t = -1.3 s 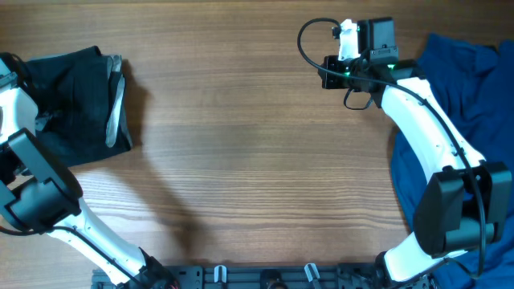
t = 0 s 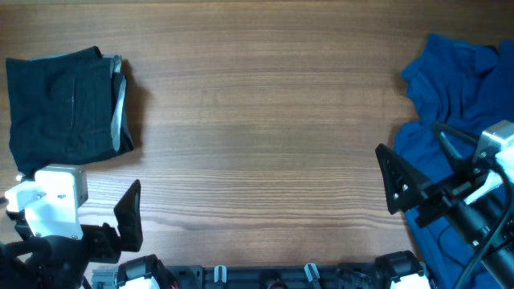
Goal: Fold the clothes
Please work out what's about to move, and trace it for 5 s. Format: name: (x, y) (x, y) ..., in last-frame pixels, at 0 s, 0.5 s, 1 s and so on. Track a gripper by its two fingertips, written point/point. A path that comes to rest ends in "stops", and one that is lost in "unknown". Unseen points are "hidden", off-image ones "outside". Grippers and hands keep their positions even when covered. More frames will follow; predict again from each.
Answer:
robot's left gripper: (71, 177)/(138, 183) (71, 177)/(138, 183) (72, 177)/(139, 183) (72, 177)/(139, 183) (72, 177)/(139, 183) (95, 134)/(149, 138) (130, 147)/(168, 148) (121, 157)/(160, 151) (120, 157)/(159, 150) (119, 156)/(163, 154) (122, 158)/(165, 157)
robot's right gripper: (379, 146)/(430, 124) (403, 136)/(462, 129) (378, 148)/(428, 144) (363, 147)/(399, 148) (363, 147)/(399, 148) (363, 147)/(398, 148) (363, 147)/(398, 148) (363, 147)/(398, 148) (363, 147)/(398, 148) (354, 151)/(394, 148) (351, 155)/(392, 149)

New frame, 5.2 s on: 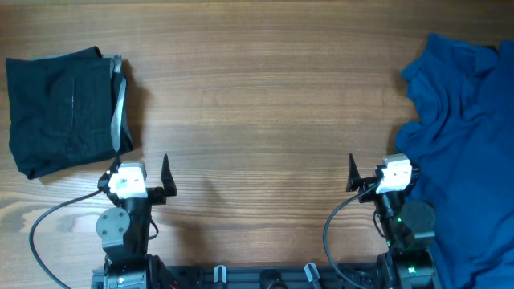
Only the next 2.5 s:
robot's left gripper: (122, 158)/(165, 157) (122, 158)/(165, 157) (122, 158)/(165, 157) (119, 154)/(164, 153) (131, 153)/(175, 154) (132, 153)/(176, 154)
robot's right gripper: (351, 155)/(392, 148) (367, 148)/(410, 146) stops

